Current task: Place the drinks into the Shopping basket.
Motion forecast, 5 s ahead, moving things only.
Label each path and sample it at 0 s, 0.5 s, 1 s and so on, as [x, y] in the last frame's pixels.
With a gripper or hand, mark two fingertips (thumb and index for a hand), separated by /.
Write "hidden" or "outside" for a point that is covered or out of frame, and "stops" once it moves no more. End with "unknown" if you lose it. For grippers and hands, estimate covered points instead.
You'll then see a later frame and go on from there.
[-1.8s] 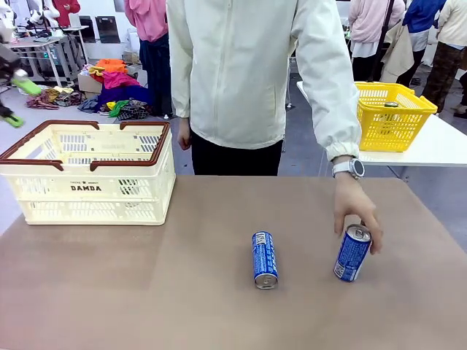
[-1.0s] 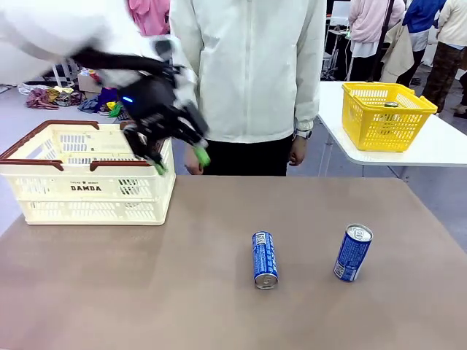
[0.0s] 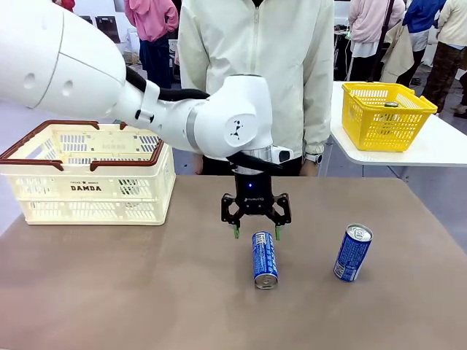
blue drink can: [265, 260] [265, 260] [265, 260] [259, 256] [252, 252] [178, 181] [103, 110] [75, 123] [75, 136] [74, 144] [75, 164]
hand on the left: [202, 170]/[199, 175] outside outside outside outside outside [193, 162]/[190, 167] [194, 163]/[191, 168] [193, 167]/[190, 172] stops
hand on the right: [299, 176]/[303, 182] [293, 179]/[298, 184] [298, 167]/[299, 172] [289, 166]/[291, 171] [280, 165]/[282, 169] [280, 166]/[282, 170] [280, 167]/[282, 172] [279, 168]/[281, 173] [279, 171]/[282, 175] stops
robot's left gripper: [278, 239]/[240, 236] [280, 254]/[244, 253] [280, 265]/[245, 264] [274, 267]/[250, 266] [264, 269]/[253, 268] [233, 192]/[220, 192] [135, 102]/[123, 103] [87, 132]/[76, 133] [90, 147]/[79, 148] [91, 151]/[80, 151] [86, 172]/[76, 173]

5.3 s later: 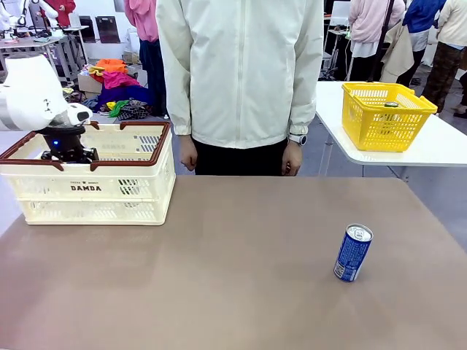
blue drink can: [75, 174] [91, 185] [106, 197] [109, 199] stops
hand on the right: [283, 172]/[287, 176] [282, 172]/[286, 176] [282, 173]/[285, 176] [282, 173]/[285, 176] [282, 172]/[285, 176] [284, 173]/[287, 176] [284, 173]/[287, 177] [283, 173]/[287, 177] [282, 171]/[286, 174] [280, 166]/[283, 169] [277, 161]/[280, 164]
robot's left gripper: [87, 179]/[76, 180] [94, 173]/[68, 174] [96, 145]/[68, 149] [58, 133]/[44, 149] [39, 181]/[38, 210] [41, 168]/[37, 194] stops
robot's right gripper: outside outside outside outside outside outside outside outside outside [448, 163]/[419, 146] [433, 196]/[401, 199]

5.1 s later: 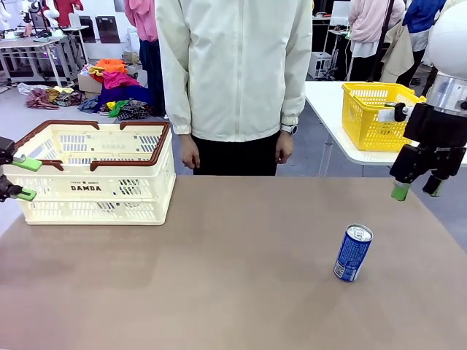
blue drink can: [353, 253] [353, 253] [353, 253] [353, 253] [353, 253] [354, 252] [357, 250] [318, 246] [269, 241] [220, 237] [211, 237]
robot's right gripper: [432, 196]/[400, 198] [414, 201]/[374, 201] [379, 230]/[337, 231] [376, 240]/[335, 239] [378, 245]/[338, 246] [375, 249]/[344, 251] [371, 251]/[346, 252] [368, 208]/[342, 210] [259, 203]/[234, 206] [223, 229]/[201, 233] [227, 231]/[204, 235]

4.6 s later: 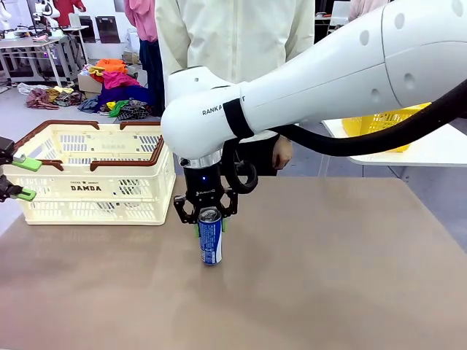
green drink can: [387, 120] [387, 120] [387, 120] hidden hidden [387, 120] [379, 112] [336, 72] [200, 172] [150, 228] [136, 250]
hand on the left: outside outside outside outside [244, 171]/[240, 177] [233, 171]/[229, 177] [225, 171]/[221, 176] [206, 171]/[202, 176] [184, 156]/[180, 161] outside outside
hand on the right: [274, 166]/[277, 169] [274, 165]/[277, 169] [275, 164]/[278, 168] [299, 132]/[306, 134] [330, 93]/[340, 92] [372, 102]/[386, 104] [371, 98]/[385, 102] [325, 60]/[345, 69] [193, 157]/[204, 165] [142, 218]/[155, 226] [185, 209]/[197, 215]
robot's left gripper: [40, 170]/[36, 196] [40, 170]/[36, 196] [40, 170]/[36, 196] [40, 170]/[36, 196] [39, 170]/[36, 196] [39, 170]/[36, 197] [39, 171]/[36, 197] [39, 171]/[36, 197] [103, 153]/[82, 174] [60, 126]/[38, 145] outside
robot's right gripper: [224, 231]/[202, 235] [226, 232]/[204, 236] [227, 233]/[204, 237] [238, 205]/[200, 208] [346, 160]/[306, 137] outside outside outside stops

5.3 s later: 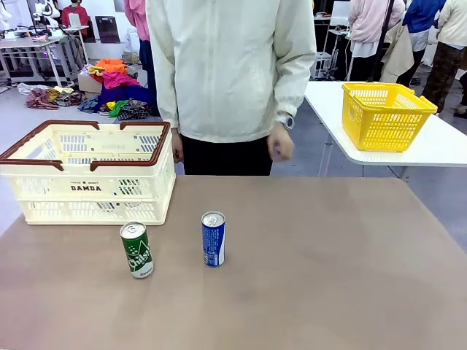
blue drink can: [213, 239] [213, 239] [213, 239] [213, 239] [213, 239] [213, 239] [213, 239] [213, 239] [210, 225] [183, 160] [116, 106]
hand on the left: [181, 157]/[177, 163] [194, 162]/[190, 166] outside outside outside outside outside outside outside outside [193, 161]/[190, 166]
hand on the right: [271, 155]/[278, 160] [284, 169]/[287, 174] [280, 171]/[284, 175] [275, 173]/[280, 177] [272, 168]/[275, 172] [263, 162]/[265, 167] [263, 161]/[267, 166] [268, 162]/[272, 167] [274, 162]/[276, 166] [281, 161]/[283, 165] [279, 166]/[281, 170]
robot's left gripper: outside [1, 113]/outside [163, 138]/[123, 149] [227, 190]/[186, 187] [229, 212]/[191, 209] [228, 228]/[191, 224] [228, 237]/[192, 232] [226, 240]/[198, 236] [227, 240]/[205, 236] [202, 154]/[179, 152] [132, 86]/[113, 84]

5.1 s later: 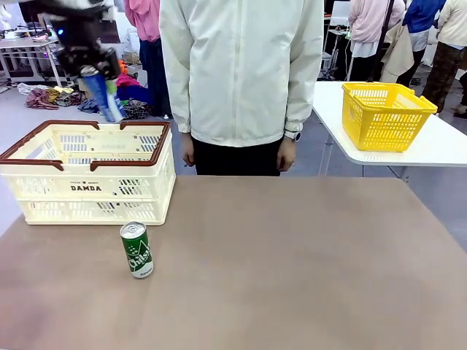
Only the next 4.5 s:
blue drink can: [102, 95] [74, 122] [77, 121] [83, 146] [82, 163] [82, 168] hidden hidden hidden hidden
hand on the left: [193, 161]/[190, 166] [190, 144]/[188, 148] outside outside outside outside outside outside outside outside
hand on the right: [278, 167]/[281, 171] [287, 154]/[288, 158] outside outside outside outside outside outside outside outside
robot's left gripper: [117, 92]/[98, 90] [85, 120]/[66, 120] [88, 120]/[69, 119] [94, 143]/[76, 141] [90, 161]/[72, 158] [93, 155]/[66, 152] [90, 134]/[62, 134] [75, 116]/[63, 132] [18, 135]/[23, 168] [33, 126]/[37, 157]

